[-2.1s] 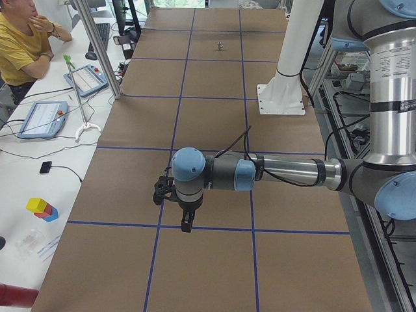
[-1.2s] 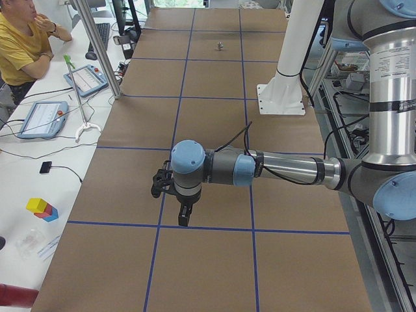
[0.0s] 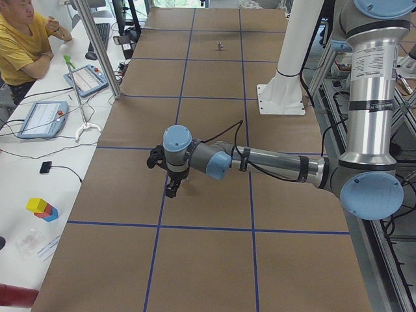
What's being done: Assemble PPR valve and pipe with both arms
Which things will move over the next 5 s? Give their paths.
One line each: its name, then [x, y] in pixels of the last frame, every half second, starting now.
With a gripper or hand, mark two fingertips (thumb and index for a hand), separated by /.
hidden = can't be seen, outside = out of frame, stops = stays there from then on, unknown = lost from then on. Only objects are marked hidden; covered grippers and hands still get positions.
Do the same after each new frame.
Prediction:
white and brass PPR valve: [182, 176] [182, 176] [182, 176] [182, 176] [182, 176] [183, 163] [183, 147] [187, 131] [194, 113] [198, 101] [199, 92]
hand on the left: [47, 53]/[53, 55] [46, 54]/[52, 55] [46, 55]/[51, 56] [46, 56]/[51, 57] [45, 56]/[51, 58] [35, 46]/[40, 44] [23, 34]/[27, 28] [15, 26]/[18, 17] stops
hand on the right: [46, 25]/[49, 18] [48, 34]/[51, 30] [50, 43]/[53, 41] [51, 52]/[55, 53] [51, 52]/[55, 53] outside outside outside outside outside outside
robot's left gripper: [175, 192]/[185, 174] [182, 178]/[189, 161] [176, 178]/[183, 163] [176, 180]/[184, 165] [178, 180]/[183, 169] [178, 176]/[182, 169] [177, 158]/[181, 151] [185, 131]/[187, 125] [197, 106]/[197, 100] [199, 90]/[198, 85] [200, 90]/[199, 85]

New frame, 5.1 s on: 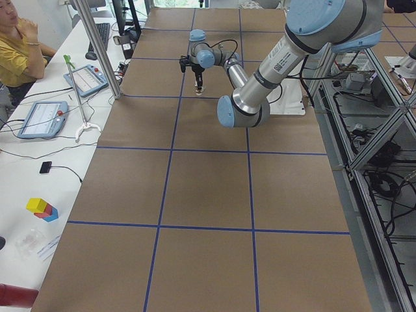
small metal pipe fitting: [220, 45] [220, 45] [220, 45] [220, 45] [220, 45] [220, 45] [220, 45] [220, 45] [220, 45] [219, 46] [213, 51]
robot's left gripper: [200, 90]/[200, 86] [201, 92]/[200, 88] [200, 93]/[200, 88] [199, 92]/[199, 85] [199, 89]/[199, 78] [203, 100]/[207, 88] [194, 122]/[203, 111] [192, 129]/[201, 117] stops
robot's right gripper: [201, 6]/[201, 1] [201, 6]/[200, 1] [201, 6]/[200, 1] [201, 6]/[200, 1] [199, 9]/[199, 4] [199, 19]/[200, 14] [206, 27]/[207, 22] [215, 38]/[216, 32] [219, 45]/[219, 39] [219, 46]/[219, 42] [218, 46]/[218, 44]

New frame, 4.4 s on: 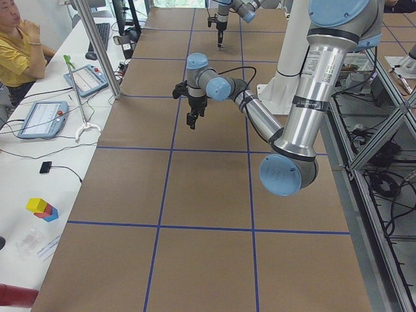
small metal pipe fitting: [220, 45] [214, 51] [208, 56] [202, 61] hidden hidden hidden hidden hidden hidden hidden
robot's left gripper: [193, 129]/[201, 117] [193, 129]/[202, 117] [194, 135]/[203, 123] [196, 141]/[204, 129] stops
robot's right gripper: [219, 46]/[219, 42] [218, 46]/[218, 44] [210, 51]/[210, 49] [200, 60]/[201, 58] [193, 71]/[194, 69] [193, 74]/[195, 72] [197, 79]/[199, 76] stops

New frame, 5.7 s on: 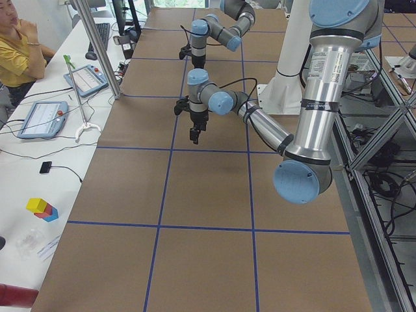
hand on the left: [16, 27]/[19, 20] [16, 27]/[19, 20] [16, 27]/[18, 20] [15, 27]/[18, 21] [14, 28]/[18, 21] [15, 28]/[19, 21] [16, 27]/[20, 21] [19, 28]/[23, 21] stops
robot's left gripper: [196, 144]/[204, 131] [196, 144]/[204, 131] [196, 144]/[203, 131] [196, 143]/[203, 131] [194, 145]/[201, 132] [180, 165]/[190, 151] [171, 206]/[183, 188] [182, 231]/[193, 209] [184, 230]/[193, 206] [184, 229]/[190, 204] [181, 221]/[188, 197]
robot's right gripper: [196, 82]/[197, 79] [195, 82]/[198, 79] [195, 83]/[198, 77] [195, 83]/[199, 77] [190, 78]/[195, 69] [187, 59]/[190, 51] [187, 38]/[187, 31] [192, 20]/[191, 13] [201, 8]/[201, 2] [208, 4]/outside [213, 2]/outside

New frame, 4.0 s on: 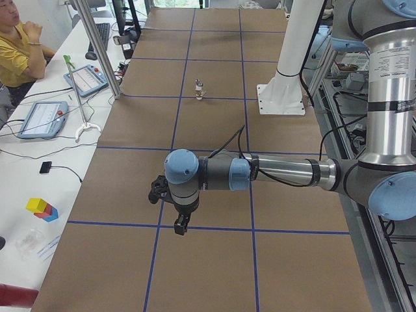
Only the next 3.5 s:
robot's left gripper: [184, 230]/[193, 206] [184, 229]/[190, 204] [181, 221]/[188, 197] [183, 222]/[189, 198] [187, 225]/[193, 200] stops
robot's right gripper: [201, 8]/[201, 2] [208, 4]/outside [213, 2]/outside [212, 0]/outside stops

